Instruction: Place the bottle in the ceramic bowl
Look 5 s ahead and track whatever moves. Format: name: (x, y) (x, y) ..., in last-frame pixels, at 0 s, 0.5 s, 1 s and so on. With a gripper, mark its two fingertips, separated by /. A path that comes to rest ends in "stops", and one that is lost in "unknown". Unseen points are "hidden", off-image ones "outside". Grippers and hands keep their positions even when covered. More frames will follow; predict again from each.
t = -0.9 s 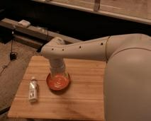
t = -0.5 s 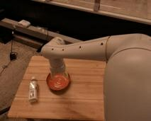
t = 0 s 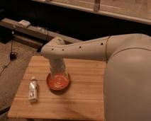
robot's right gripper: (53, 81)/(68, 79) (53, 81)/(68, 79) (53, 81)/(68, 79) (53, 81)/(68, 79) (41, 89)/(56, 84) (28, 99)/(44, 92) (18, 106)/(35, 96) (18, 104)/(34, 95) (20, 102)/(35, 93) (22, 98)/(37, 91) (24, 98)/(38, 91)

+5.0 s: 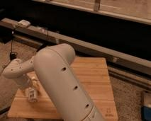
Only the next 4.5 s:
small clear plastic bottle: (33, 90) (31, 90) (29, 86) (33, 79) (42, 73) (51, 68) (57, 70) (59, 73) (59, 74) (58, 78)
robot's right gripper: (24, 98)/(38, 91) (27, 98)/(36, 93) (28, 91)/(29, 91) (33, 81)/(34, 81) (43, 72)/(44, 72) (50, 71)/(51, 71) (56, 74)/(58, 73) (54, 77)/(63, 75) (53, 78)/(66, 75) (53, 78)/(66, 75)

